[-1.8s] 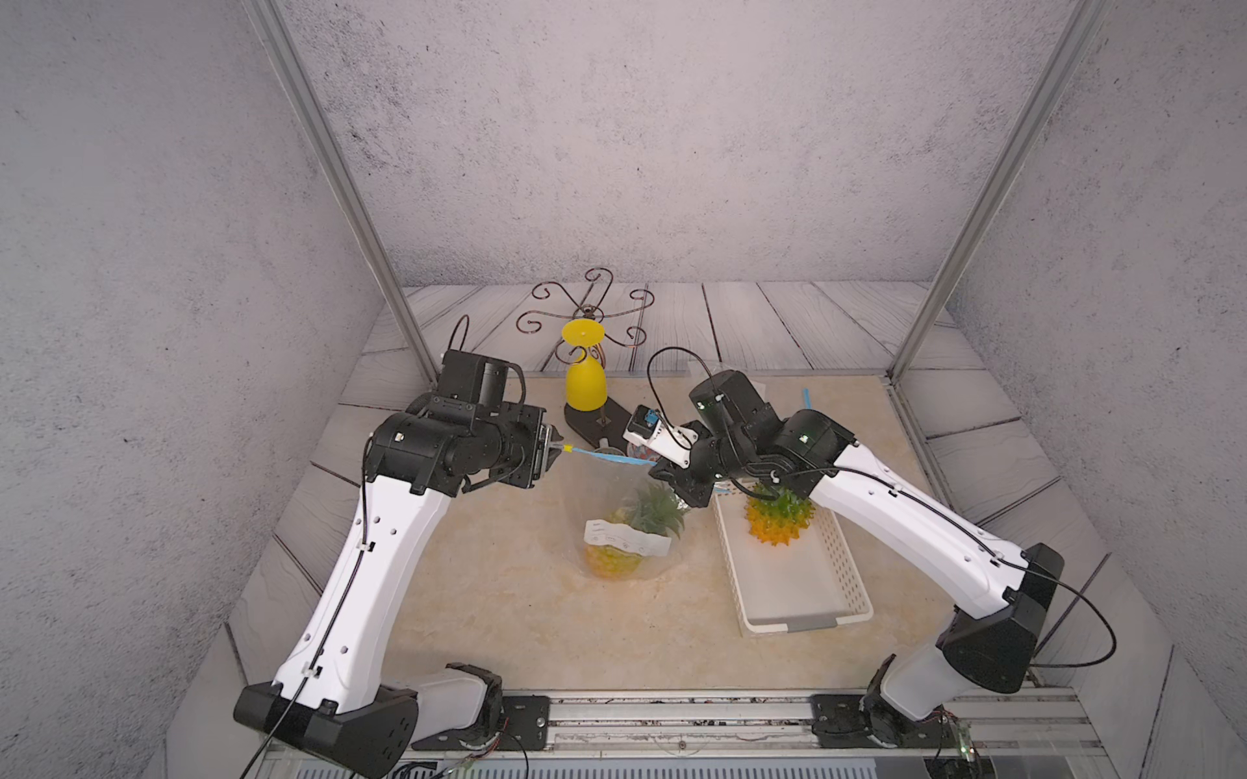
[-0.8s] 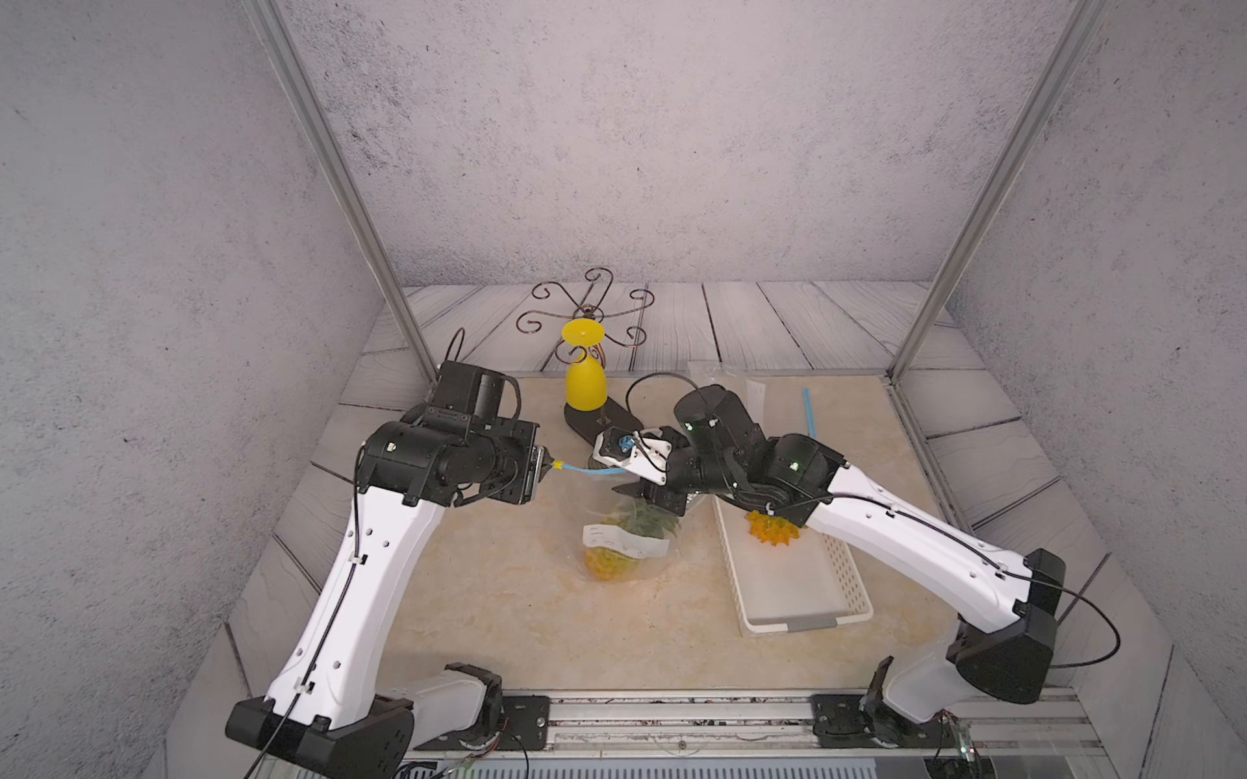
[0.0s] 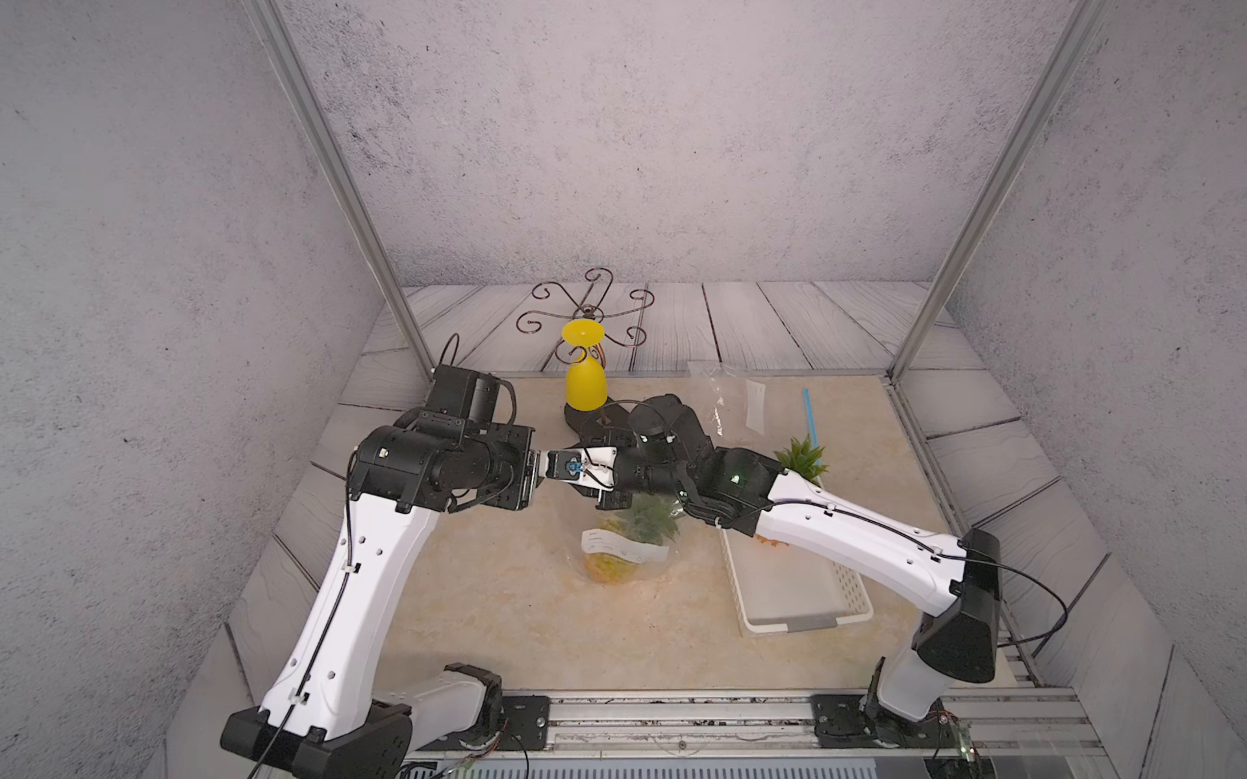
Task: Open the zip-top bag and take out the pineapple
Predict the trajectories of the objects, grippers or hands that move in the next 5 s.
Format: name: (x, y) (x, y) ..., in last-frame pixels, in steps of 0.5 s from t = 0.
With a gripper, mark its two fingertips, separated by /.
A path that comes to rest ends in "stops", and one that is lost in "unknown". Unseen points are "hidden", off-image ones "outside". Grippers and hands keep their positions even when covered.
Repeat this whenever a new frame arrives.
robot's right gripper: (559, 474)/(561, 453) (555, 475)/(556, 464) (554, 477)/(555, 464) (553, 469)/(554, 464) (566, 476)/(567, 471) (628, 478)/(629, 474) (686, 483)/(688, 479) (698, 486)/(700, 482) (700, 487)/(701, 483) (686, 487)/(693, 465) (617, 484)/(617, 483)

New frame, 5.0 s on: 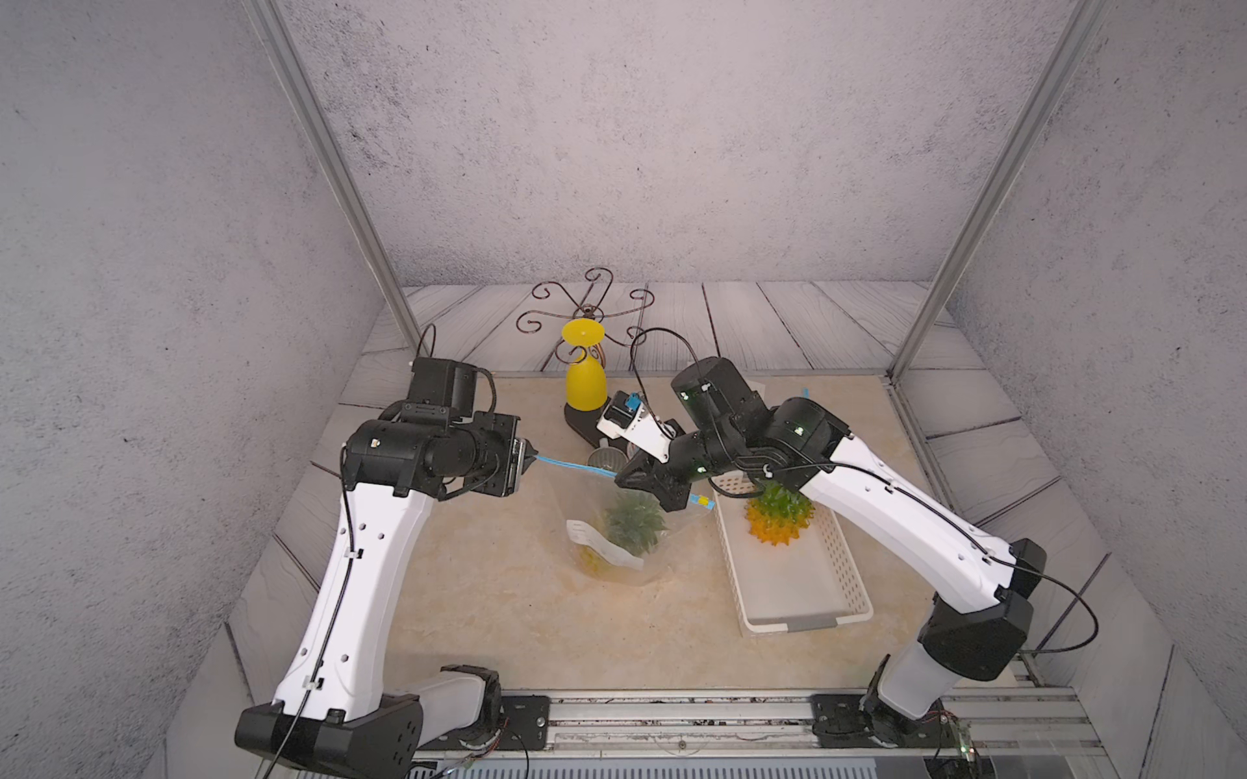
robot's left gripper: (535, 454)/(535, 453) (527, 464)/(528, 463) (529, 482)/(535, 462) (532, 493)/(535, 485) (532, 490)/(533, 488) stops
robot's right gripper: (617, 484)/(617, 483) (623, 486)/(624, 485) (620, 489)/(623, 485) (608, 482)/(615, 466) (609, 487)/(613, 478) (586, 491)/(593, 475) (571, 493)/(578, 476) (593, 492)/(600, 481) stops

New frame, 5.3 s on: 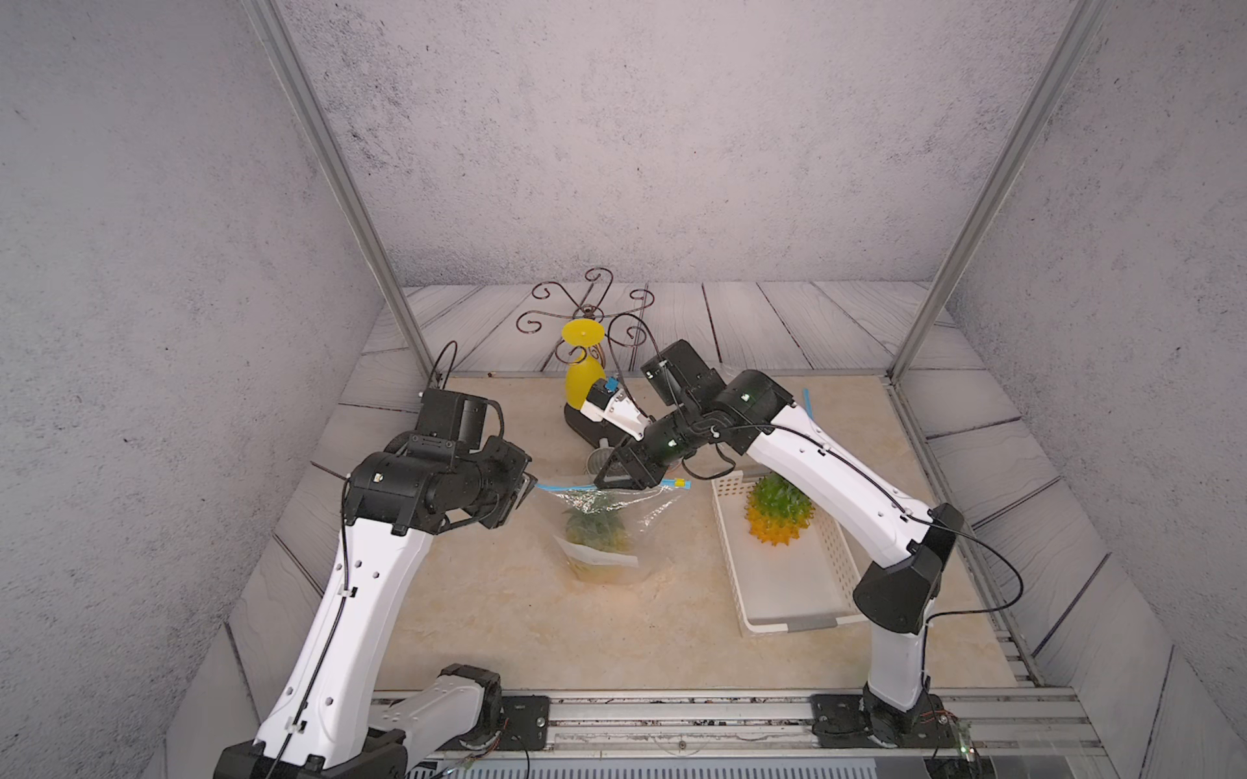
robot's left gripper: (534, 481)/(535, 479) (535, 480)/(536, 479) (535, 479)/(536, 477) (535, 478)/(536, 477) (536, 478)/(537, 476) (516, 489)/(531, 461) (519, 487)/(537, 452) (521, 489)/(538, 455) (518, 488)/(535, 455) (517, 488)/(534, 455) (509, 484)/(522, 457)
robot's right gripper: (597, 485)/(605, 474) (598, 484)/(609, 470) (600, 483)/(610, 469) (606, 483)/(615, 471) (613, 483)/(619, 474) (610, 485)/(611, 483) (616, 500)/(627, 465) (619, 481)/(629, 446) (629, 480)/(629, 479) (627, 483)/(628, 482) (612, 497)/(616, 484)

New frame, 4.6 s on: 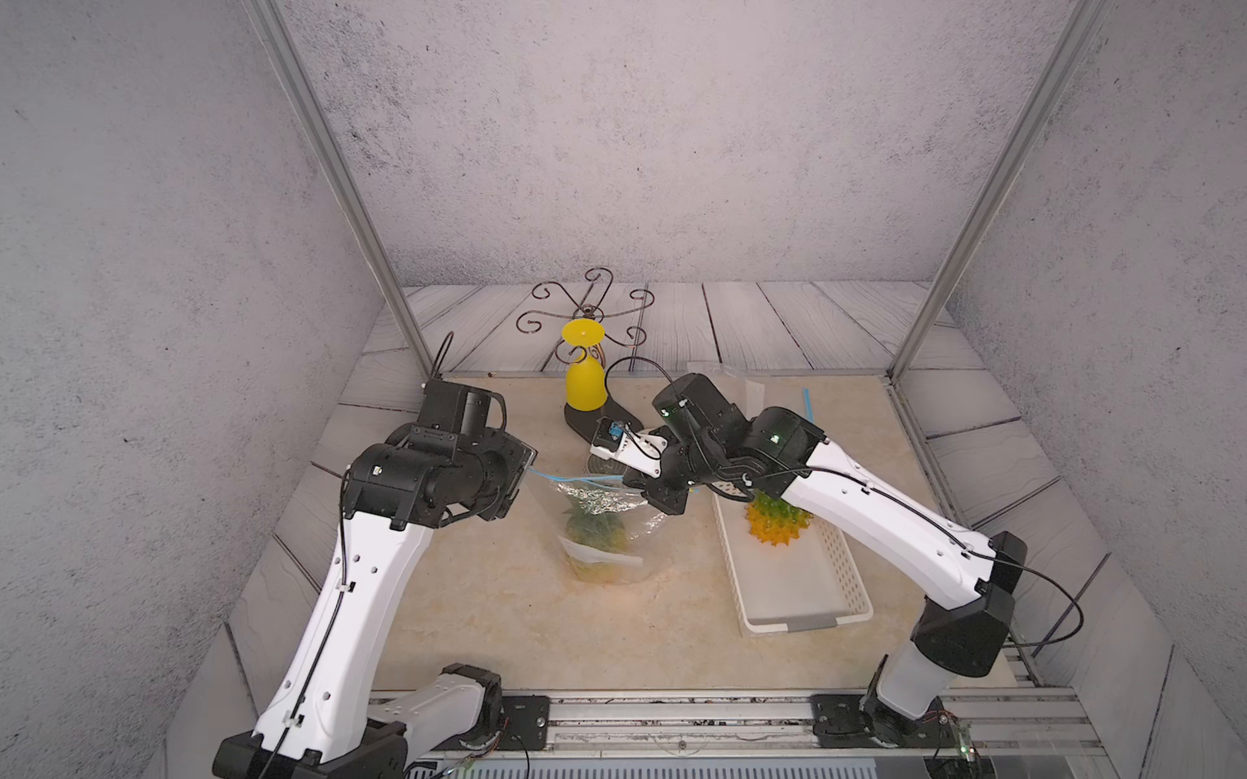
robot's left gripper: (517, 487)/(533, 455) (508, 483)/(520, 457) (512, 482)/(526, 455) (509, 491)/(524, 464) (508, 501)/(522, 474) (508, 510)/(523, 483) (529, 520)/(540, 497) (539, 524)/(547, 510) (537, 526)/(545, 513) (535, 527)/(543, 514) (527, 537)/(541, 511)
robot's right gripper: (626, 483)/(627, 482) (609, 500)/(615, 480) (604, 524)/(619, 482) (586, 533)/(611, 490) (577, 522)/(606, 488) (584, 521)/(599, 504) (587, 521)/(602, 505) (585, 500)/(603, 483) (585, 507)/(605, 487) (582, 515)/(605, 493) (588, 508)/(592, 503)

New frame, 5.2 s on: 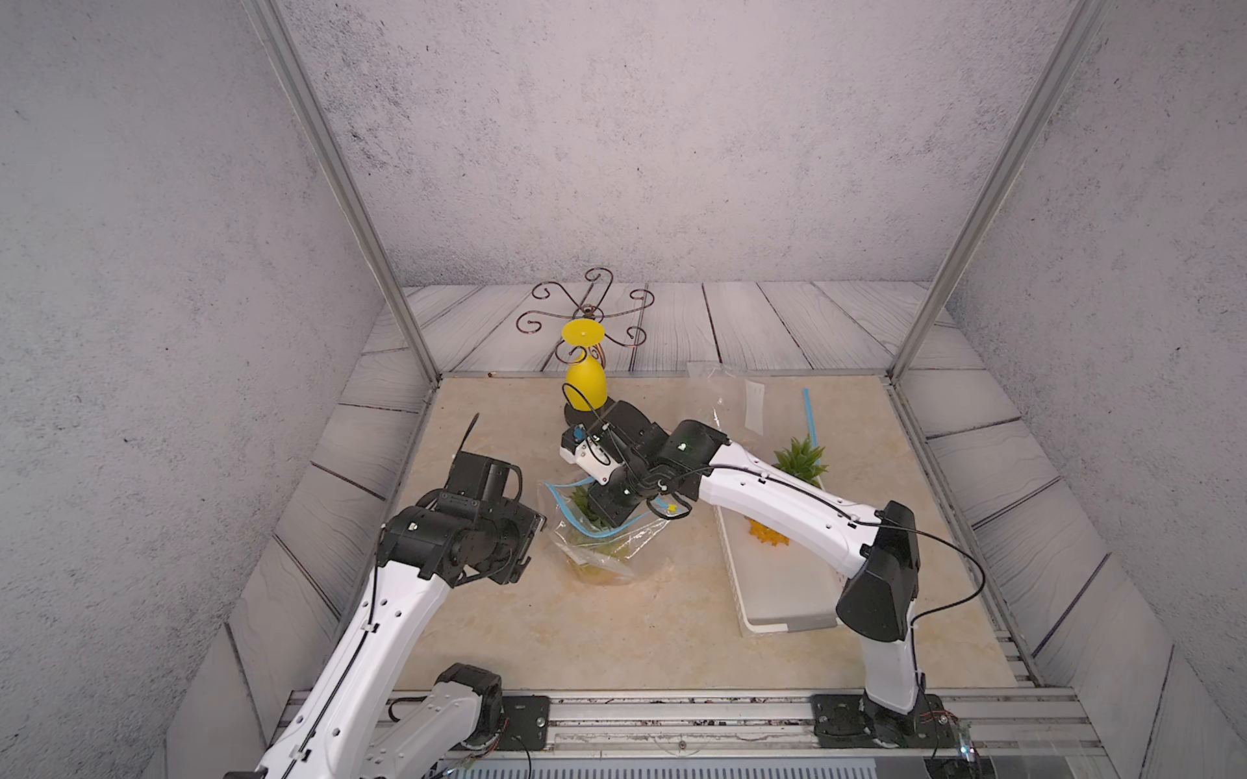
clear zip-top bag: (610, 532) (631, 506) (635, 501) (629, 499) (623, 496) (617, 487) (610, 495) (607, 492) (599, 490) (603, 485) (614, 477)
yellow pineapple: (598, 536) (618, 508) (620, 502) (616, 499) (609, 484) (632, 439) (640, 417) (649, 415) (650, 419) (656, 422) (666, 413)
robot's left gripper: (529, 556)/(544, 525) (549, 581)/(551, 537) (550, 556)/(539, 505) (567, 527)/(564, 509) (565, 528)/(565, 527) (543, 543)/(543, 542) (519, 552)/(520, 552) (513, 530)/(513, 530) (499, 514)/(500, 514) (484, 503)/(489, 501) (487, 513)/(513, 486)
robot's right gripper: (590, 508)/(595, 503) (615, 477)/(620, 473) (619, 472)/(623, 467) (617, 469)/(622, 465) (621, 451)/(626, 447) (651, 401)/(657, 398) (667, 381)/(672, 378) (673, 376)/(679, 375) (669, 385)/(675, 384) (682, 382)/(687, 381) (696, 378)/(702, 378)

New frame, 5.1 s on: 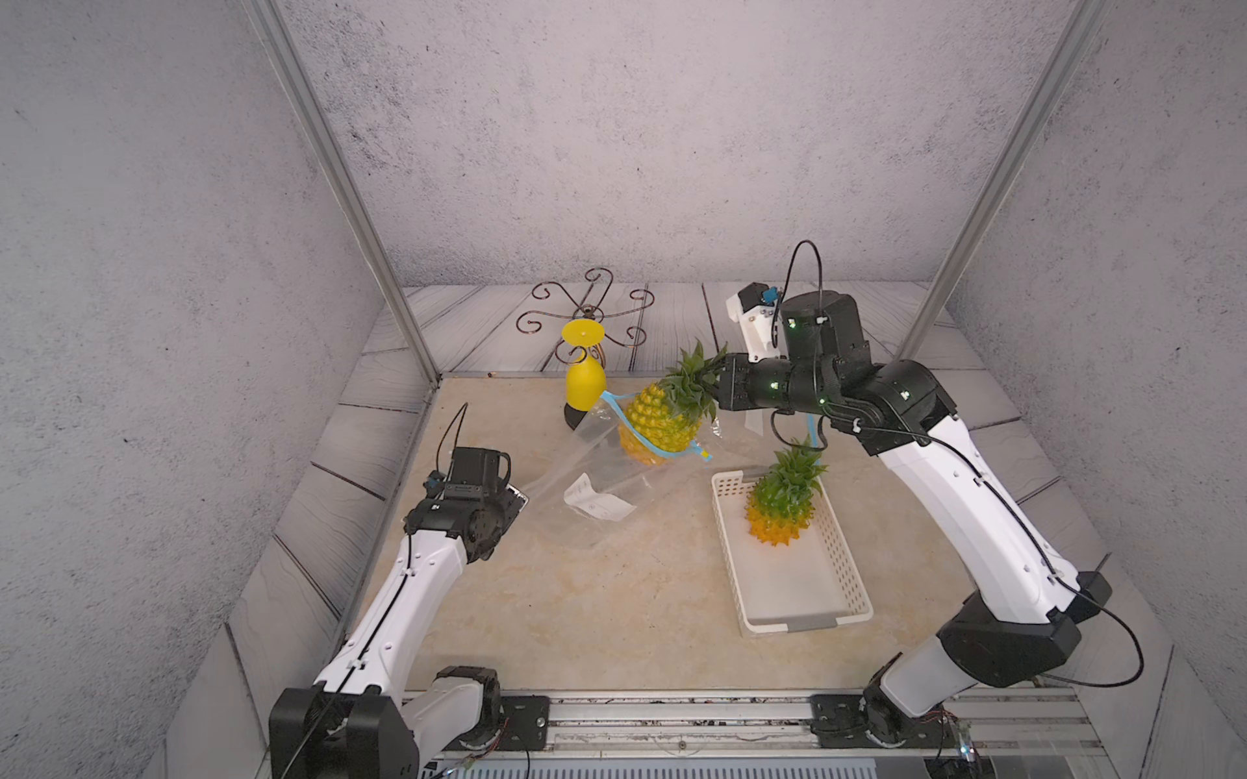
clear zip-top bag: (616, 475) (620, 481) (615, 487) (594, 508) (582, 523) (580, 524) (580, 529) (569, 528) (571, 528) (577, 527) (585, 526)
yellow pineapple: (668, 411) (662, 427) (662, 427) (672, 427) (726, 477) (795, 562) stops
robot's left gripper: (490, 533)/(513, 499) (557, 529)/(551, 476) (568, 506)/(567, 505) (537, 526)/(537, 525) (513, 490)/(514, 490) (518, 487)/(518, 486) (532, 500)/(546, 469) (509, 462)/(541, 417) (445, 564)/(494, 526) (440, 529)/(491, 513) (464, 491)/(511, 482)
robot's right gripper: (695, 376)/(701, 376) (694, 391)/(700, 391) (695, 391)/(701, 391) (700, 385)/(706, 385) (783, 445)/(790, 444) (803, 534)/(810, 532) (777, 517)/(812, 505) (854, 427)/(926, 438) (899, 499)/(959, 529) (857, 498)/(911, 518) (830, 471)/(881, 482)

